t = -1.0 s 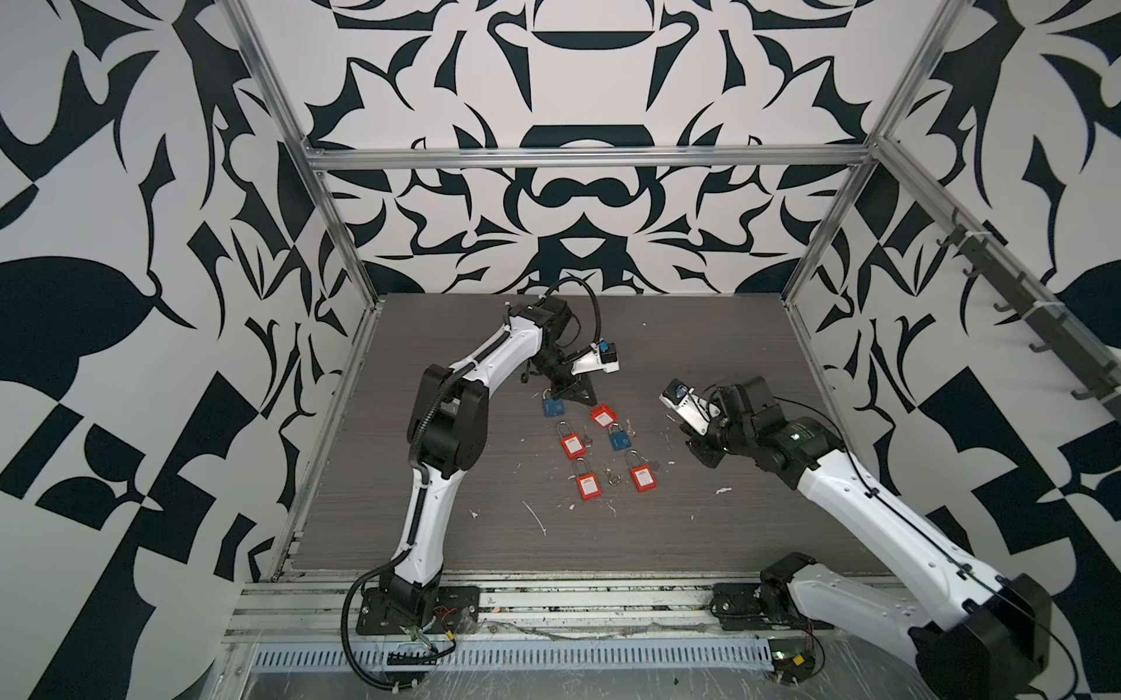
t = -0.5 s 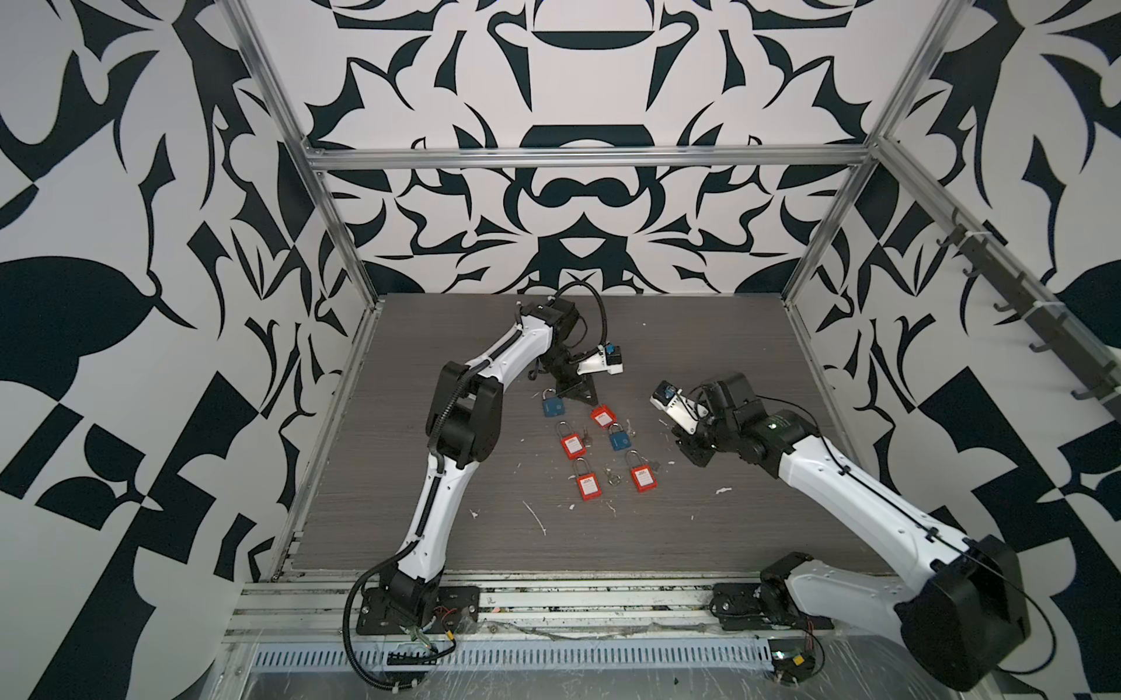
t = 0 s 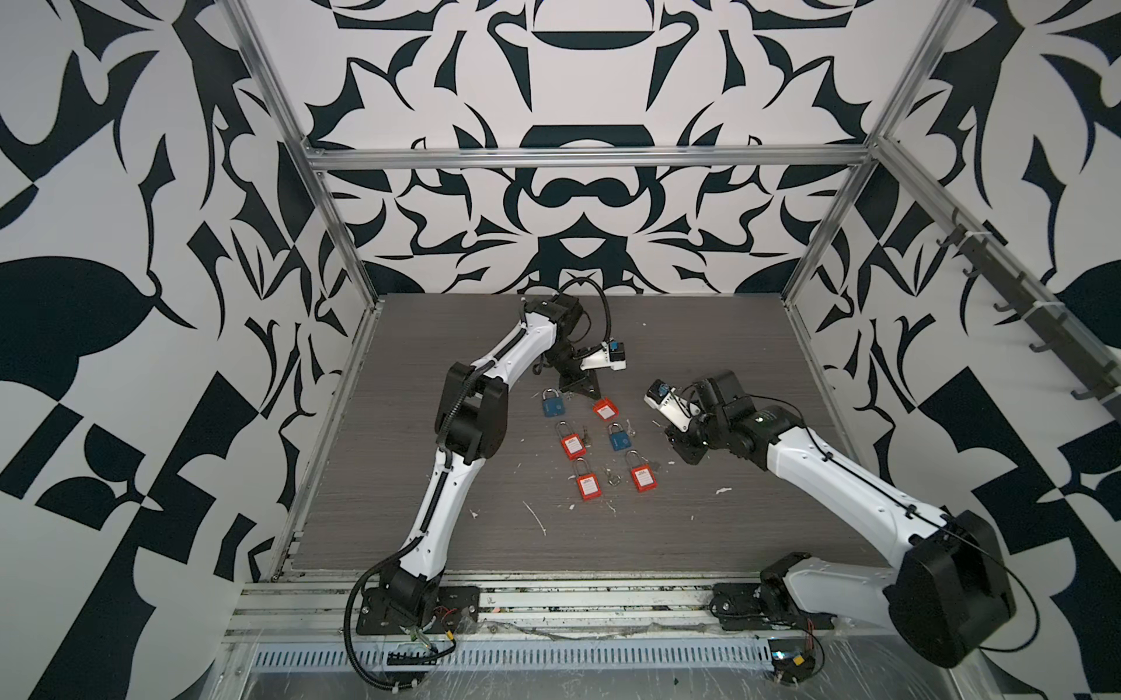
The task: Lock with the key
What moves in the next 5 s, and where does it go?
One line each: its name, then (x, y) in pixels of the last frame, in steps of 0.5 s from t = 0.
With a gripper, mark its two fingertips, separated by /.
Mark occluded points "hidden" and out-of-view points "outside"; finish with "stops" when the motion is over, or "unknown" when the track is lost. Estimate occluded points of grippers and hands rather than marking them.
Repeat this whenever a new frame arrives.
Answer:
robot's left gripper: (598, 397)/(598, 398) (593, 396)/(593, 401) (595, 375)/(596, 385) (569, 356)/(575, 367) (559, 382)/(566, 393) (557, 383)/(564, 394) (553, 385)/(562, 397) (553, 386)/(561, 397) (507, 373)/(531, 391) (421, 404)/(464, 406) (441, 415)/(480, 420)
robot's right gripper: (667, 433)/(667, 432) (662, 432)/(662, 432) (655, 425)/(656, 425) (628, 394)/(628, 394) (618, 402)/(627, 399) (605, 400)/(624, 390) (595, 414)/(616, 402) (601, 403)/(618, 397) (617, 372)/(657, 355) (709, 418)/(753, 416) (707, 402)/(751, 402)

